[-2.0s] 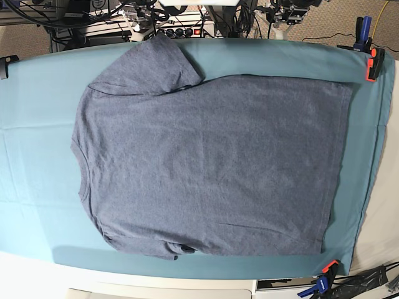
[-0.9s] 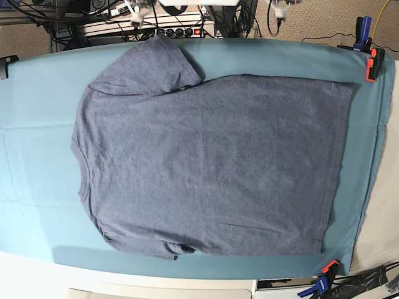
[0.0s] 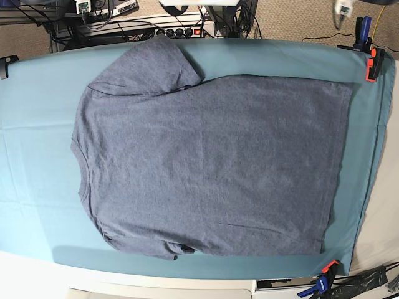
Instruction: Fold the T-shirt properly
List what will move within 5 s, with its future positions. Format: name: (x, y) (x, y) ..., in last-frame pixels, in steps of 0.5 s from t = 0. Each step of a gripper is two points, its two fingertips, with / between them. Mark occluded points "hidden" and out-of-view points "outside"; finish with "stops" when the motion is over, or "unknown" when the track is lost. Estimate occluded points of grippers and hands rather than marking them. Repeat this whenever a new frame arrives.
robot's left gripper: outside (333, 23)/(333, 23) (321, 55)/(320, 54) (330, 98)/(329, 97) (319, 102)/(319, 102) (300, 85)/(300, 85) (297, 78)/(296, 72) stops
robot's right gripper: outside (77, 32)/(77, 32) (55, 83)/(55, 83) (63, 91)/(63, 91) (67, 100)/(67, 101) (81, 80)/(81, 80) (103, 63)/(102, 69) (93, 63)/(90, 72) (95, 61)/(92, 70) (119, 55)/(118, 65) (125, 58)/(125, 61)

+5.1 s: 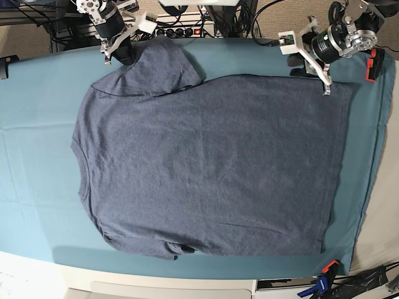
blue-grey T-shirt: (206, 158) (206, 158) (206, 159) (206, 159) (206, 159) (206, 158) (206, 156) (206, 151) (205, 145) stops
robot's left gripper: (294, 78)/(292, 68) (303, 83)/(301, 73) (334, 95)/(331, 86) (340, 97)/(338, 88) (340, 90)/(339, 89) (336, 95)/(336, 94) (338, 96)/(337, 95) (338, 76)/(337, 75) (338, 71)/(338, 70) (341, 72)/(340, 71) (336, 72)/(336, 71)
robot's right gripper: (125, 58)/(125, 59) (124, 61)/(124, 62) (124, 68)/(124, 69) (124, 68)/(124, 69) (123, 68)/(123, 69) (123, 66)/(123, 67) (121, 56)/(121, 56) (116, 45)/(116, 45) (111, 32)/(111, 33) (107, 30)/(107, 31) (93, 42)/(93, 42)

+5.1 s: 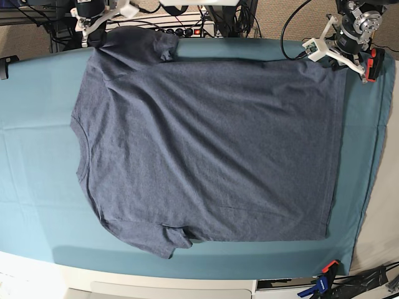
blue-grey T-shirt: (204, 145) (204, 144) (204, 142) (205, 140) (205, 136) (206, 134) (204, 135) (203, 136) (202, 139) (203, 145) (204, 152)
robot's left gripper: (336, 72)/(336, 71) (338, 68)/(337, 67) (337, 64)/(337, 62) (332, 48)/(332, 47) (343, 61)/(342, 59) (350, 56)/(350, 55) (351, 56)/(351, 55) (352, 59)/(352, 58) (356, 80)/(355, 79) (356, 95)/(355, 94) (353, 100)/(353, 98)
robot's right gripper: (90, 45)/(89, 46) (90, 47)/(90, 47) (90, 47)/(90, 47) (90, 47)/(90, 47) (89, 44)/(89, 45) (90, 33)/(90, 34) (98, 23)/(98, 24) (98, 22)/(98, 22) (97, 53)/(97, 54) (107, 97)/(107, 97) (125, 131)/(124, 132)

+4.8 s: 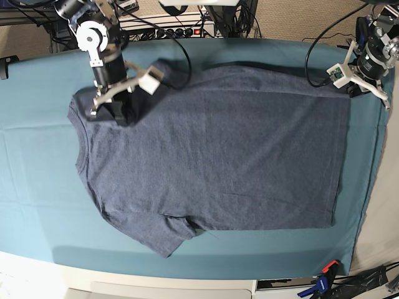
blue-grey T-shirt: (204, 151) (204, 152) (203, 157) (203, 161) stops
robot's left gripper: (353, 100)/(353, 99) (353, 100)/(352, 99) (356, 121)/(355, 120) (356, 125)/(355, 124) (355, 127)/(354, 126) (357, 126)/(356, 125) (358, 123)/(358, 122) (358, 120)/(358, 119) (358, 126)/(357, 125) (342, 121)/(342, 120) (344, 133)/(344, 131)
robot's right gripper: (118, 123)/(117, 123) (124, 126)/(124, 126) (117, 138)/(117, 138) (107, 142)/(106, 142) (107, 141)/(107, 142) (100, 147)/(99, 147) (101, 142)/(101, 142) (107, 145)/(107, 146) (107, 145)/(107, 146) (107, 146)/(106, 146) (101, 149)/(100, 150)

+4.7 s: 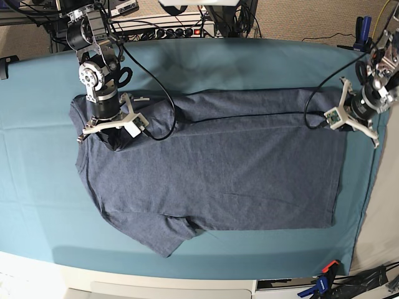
robot's left gripper: (343, 133)/(342, 132) (346, 134)/(346, 133) (346, 134)/(346, 133) (352, 145)/(345, 132) (341, 137)/(334, 123) (339, 102)/(334, 87) stops
robot's right gripper: (107, 146)/(106, 146) (100, 149)/(99, 150) (98, 148)/(97, 149) (88, 148)/(78, 153) (78, 127)/(68, 134) (92, 89)/(85, 99) (77, 81)/(70, 92) (76, 89)/(69, 100) (72, 98)/(65, 107) (72, 94)/(65, 105) (75, 88)/(67, 101)

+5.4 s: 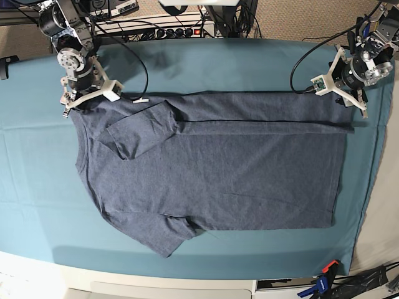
blue-grey T-shirt: (204, 163) (204, 163) (205, 163) (205, 164) (204, 163) (204, 158) (204, 149) (206, 144) (206, 142) (206, 138) (204, 131)
robot's left gripper: (339, 104)/(333, 89) (339, 104)/(334, 89) (347, 107)/(343, 93) (345, 98)/(344, 97) (345, 100)/(345, 98) (348, 96)/(348, 95) (352, 83)/(351, 82) (344, 74)/(344, 73) (343, 71)/(342, 69) (339, 59)/(338, 57) (352, 64)/(351, 62)
robot's right gripper: (89, 90)/(83, 103) (83, 98)/(83, 99) (81, 106)/(81, 106) (80, 105)/(80, 106) (76, 98)/(76, 99) (76, 81)/(76, 81) (74, 70)/(74, 70) (79, 66)/(78, 67) (83, 59)/(83, 60) (84, 50)/(83, 51) (65, 52)/(65, 53)

